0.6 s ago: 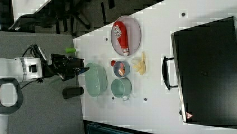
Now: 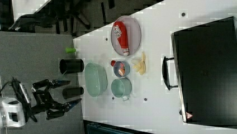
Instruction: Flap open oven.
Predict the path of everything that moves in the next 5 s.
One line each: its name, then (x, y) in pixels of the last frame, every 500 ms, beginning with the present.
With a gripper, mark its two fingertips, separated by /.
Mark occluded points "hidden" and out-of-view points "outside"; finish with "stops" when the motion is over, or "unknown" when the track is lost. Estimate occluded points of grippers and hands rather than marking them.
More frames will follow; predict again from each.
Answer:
oven door with black handle: (175, 75) (175, 75) (175, 75) (175, 75) (175, 75) (175, 75) (175, 75) (174, 74) (170, 73) (167, 72) (168, 72)
black robot gripper: (81, 99)/(70, 82) (94, 95)/(86, 83) (106, 90)/(101, 84) (122, 85)/(119, 82) (141, 82)/(138, 81) (161, 79)/(157, 79) (176, 76)/(171, 77) (175, 75)/(170, 75) (167, 74)/(164, 74) (161, 74)/(159, 74) (161, 75)/(159, 74)

